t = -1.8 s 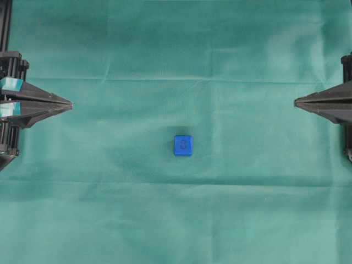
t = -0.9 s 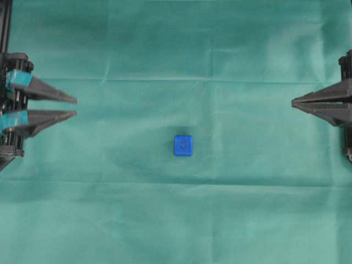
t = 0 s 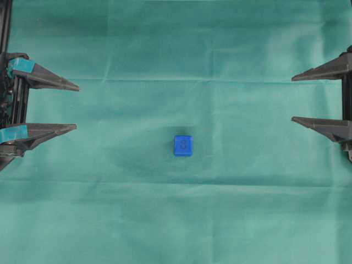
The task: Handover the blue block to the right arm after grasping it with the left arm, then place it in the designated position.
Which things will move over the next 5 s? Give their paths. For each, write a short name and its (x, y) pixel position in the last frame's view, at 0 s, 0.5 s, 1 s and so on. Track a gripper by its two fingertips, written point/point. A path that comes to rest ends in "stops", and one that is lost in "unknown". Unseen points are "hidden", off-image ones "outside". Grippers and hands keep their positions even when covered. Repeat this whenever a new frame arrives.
left gripper: (79, 89)/(76, 127) (93, 88)/(90, 126) (120, 86)/(118, 125) (167, 85)/(167, 123) (180, 88)/(181, 126) (180, 95)/(181, 132) (180, 97)/(181, 134) (180, 97)/(181, 134) (183, 101)/(183, 139) (185, 107)/(186, 146) (188, 113)/(188, 153)
right gripper: (291, 79)/(291, 119) (290, 80)/(290, 119) (289, 80)/(289, 119) (287, 80)/(287, 120) (287, 80)/(287, 120) (287, 80)/(287, 120) (286, 81)/(285, 120) stops

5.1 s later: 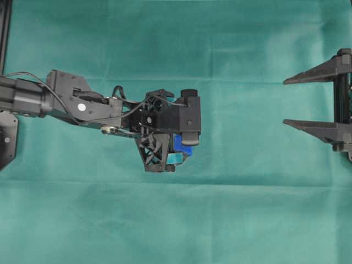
blue cube block: (183, 146) (183, 145) (182, 144) (182, 144) (181, 140) (180, 132) (179, 122) (179, 120) (179, 120) (177, 119) (171, 114)
left gripper: (189, 114)/(189, 155) (188, 121)/(188, 154) (188, 129)/(188, 154) (188, 131)/(187, 153) (187, 127)/(187, 150) (186, 118)/(187, 145) (184, 107)/(187, 139) (183, 104)/(187, 137) (183, 104)/(187, 137) (182, 103)/(186, 137) (176, 98)/(181, 133)

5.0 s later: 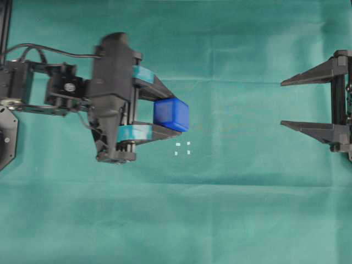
blue cube block: (171, 114) (161, 109) (161, 109) (161, 108) (161, 107) stops
left gripper: (177, 98)/(181, 133) (169, 93)/(173, 129) (169, 93)/(173, 129) (169, 92)/(173, 128) (169, 91)/(173, 127) stops
right gripper: (281, 84)/(281, 123) (281, 84)/(281, 123) (281, 81)/(281, 121) (284, 83)/(281, 116) (287, 85)/(281, 110) (288, 87)/(280, 107) (287, 89)/(279, 107) (288, 90)/(279, 108) (286, 92)/(277, 110) (266, 95)/(260, 113) (215, 99)/(216, 117)

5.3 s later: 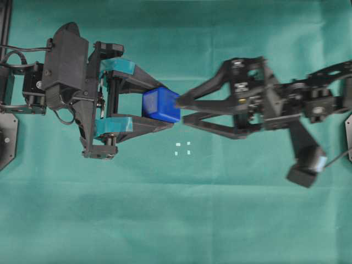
blue cube block: (161, 105) (161, 105) (161, 104) (162, 102) (162, 101) (169, 99) (193, 94) (199, 98) (201, 99) (204, 97) (204, 97)
left gripper: (169, 89)/(174, 125) (169, 89)/(174, 125) (168, 88)/(173, 125) (169, 86)/(174, 122) (166, 85)/(171, 125) (155, 84)/(158, 132) (138, 89)/(136, 131) stops
right gripper: (175, 102)/(182, 119) (146, 104)/(158, 120) (139, 104)/(153, 119) (139, 103)/(153, 117) (140, 102)/(153, 117) (149, 99)/(159, 116) (176, 94)/(185, 112) (180, 90)/(186, 116) (183, 83)/(185, 117) (186, 81)/(186, 114) (186, 81)/(186, 114)

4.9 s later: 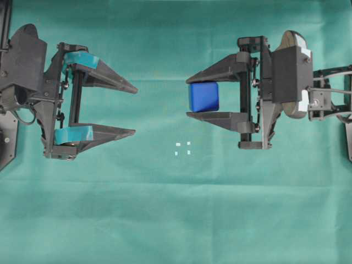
blue cube block: (204, 97) (204, 97) (208, 100) (216, 104) (221, 109) (209, 122) (193, 135) (177, 149) (177, 148) (181, 148) (182, 148)
right gripper: (186, 81)/(186, 114) (186, 82)/(187, 115) (191, 85)/(191, 116) (201, 89)/(199, 119) (208, 96)/(205, 123) (197, 109)/(194, 135) (182, 123)/(179, 148) (167, 137)/(165, 161) (167, 137)/(165, 160) (168, 125)/(165, 162) (168, 122)/(165, 160)

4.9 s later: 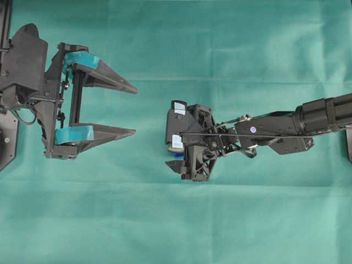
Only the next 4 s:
right gripper: (168, 122)/(165, 162) (167, 122)/(165, 154) (176, 105)/(173, 140) (198, 90)/(195, 129) (215, 80)/(214, 123) (215, 80)/(214, 123) (216, 81)/(215, 123) stops

